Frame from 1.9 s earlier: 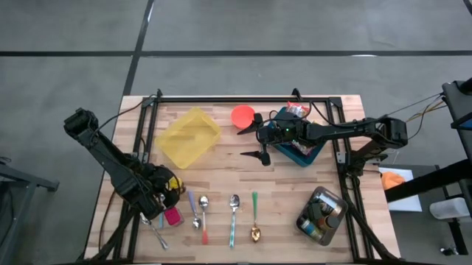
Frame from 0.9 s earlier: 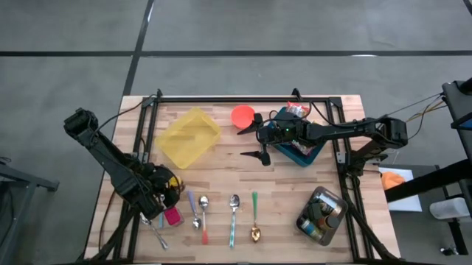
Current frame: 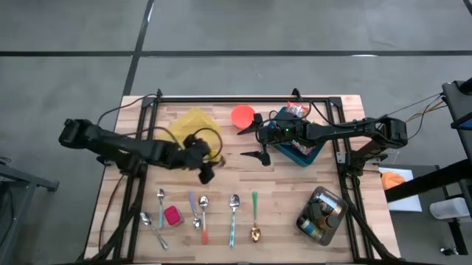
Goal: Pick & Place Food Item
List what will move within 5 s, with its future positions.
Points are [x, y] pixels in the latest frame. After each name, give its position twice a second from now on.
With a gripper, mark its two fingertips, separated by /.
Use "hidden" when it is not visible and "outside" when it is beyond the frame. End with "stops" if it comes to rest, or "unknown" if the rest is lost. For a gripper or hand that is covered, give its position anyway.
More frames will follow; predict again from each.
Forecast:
yellow-lidded jar: [215, 158] [223, 160] [231, 161] [237, 162] stops
robot's left gripper: [214, 152]/[218, 162] [233, 153]/[236, 162] [236, 155]/[240, 164] [235, 153]/[241, 167] [224, 145]/[230, 161] [203, 138]/[208, 154] [198, 136]/[202, 153] [198, 135]/[202, 152] [197, 136]/[202, 153] [194, 141]/[199, 157] [192, 143]/[196, 159]

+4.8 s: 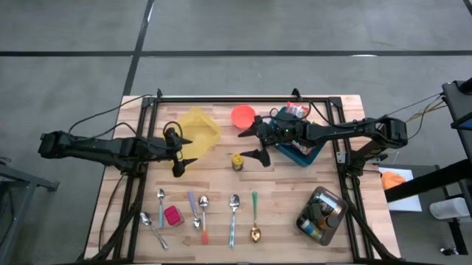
robot's right gripper: [240, 153]/[238, 137] [239, 153]/[239, 136] [238, 162]/[238, 146] [236, 166]/[236, 150] [232, 167]/[232, 151] [235, 167]/[234, 151] [235, 162]/[235, 151] [236, 162]/[236, 152] [236, 162]/[236, 152] [236, 162]/[236, 153] [243, 163]/[244, 154]

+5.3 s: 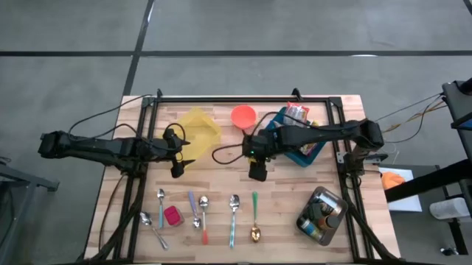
yellow-lidded jar: [253, 159] [278, 180] [299, 200] [309, 213] [312, 216] [311, 216] [308, 211] [308, 215] stops
blue-labeled spice bottle: [310, 228] [310, 228] [310, 228] [310, 228] hidden hidden hidden [313, 240] [312, 240] hidden hidden
robot's right gripper: [251, 165]/[253, 155] [271, 175]/[277, 165] [292, 204]/[299, 195] [301, 215]/[310, 208] [306, 214]/[316, 207] [306, 211]/[316, 206] [301, 211]/[311, 206] [299, 216]/[310, 210] [298, 217]/[313, 207] [295, 214]/[310, 204] [296, 218]/[310, 208]

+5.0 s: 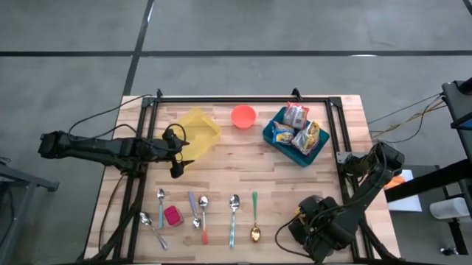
robot's right gripper: [296, 218]/[310, 208] [296, 218]/[309, 208] [300, 216]/[308, 210] [302, 217]/[310, 211] [310, 230]/[319, 223] [310, 227]/[318, 221] [309, 224]/[318, 218] [306, 226]/[321, 217] [303, 214]/[317, 203] [308, 210]/[321, 199] [313, 202]/[324, 190]

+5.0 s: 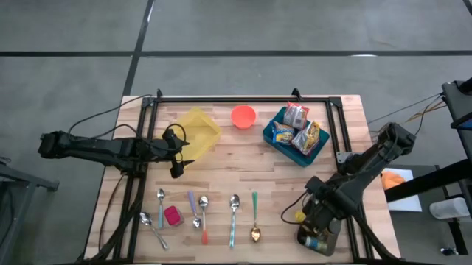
yellow-lidded jar: [308, 222] [308, 222] [307, 222] [297, 211] [290, 199] [292, 196] stops
gray plastic bin: [319, 227] [319, 227] [319, 226] [307, 221] [298, 211] [299, 207] stops
blue-labeled spice bottle: [314, 243] [314, 243] [313, 242] [294, 232] [279, 217] [280, 213] stops
brown jar with dark lid: [330, 229] [330, 229] [329, 228] [313, 227] [299, 220] [299, 218] stops
silver shaker: hidden [324, 211] [324, 211] [318, 211] [312, 207] [313, 205] stops
robot's right gripper: [313, 202]/[324, 190] [310, 203]/[321, 192] [310, 198]/[317, 193] [311, 194]/[311, 194] [316, 194]/[316, 194] [319, 189]/[319, 189] [318, 189]/[318, 189] [314, 190]/[322, 188] [304, 176]/[313, 172] [275, 166]/[282, 158] [246, 160]/[249, 151]

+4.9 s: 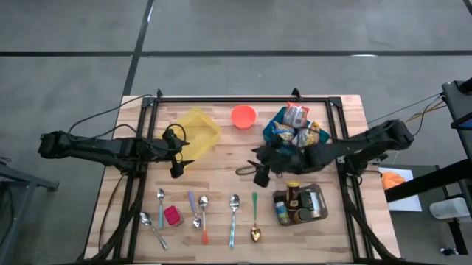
robot's left gripper: [190, 144]/[194, 160] [190, 144]/[194, 160] [190, 144]/[194, 160] [189, 144]/[194, 161] [189, 144]/[194, 161] [189, 164]/[197, 168] [180, 183]/[193, 184] [170, 210]/[188, 207] [158, 218]/[176, 209] [162, 220]/[180, 210] [168, 221]/[184, 212]
robot's right gripper: [249, 161]/[252, 151] [241, 155]/[241, 145] [245, 154]/[245, 144] stops

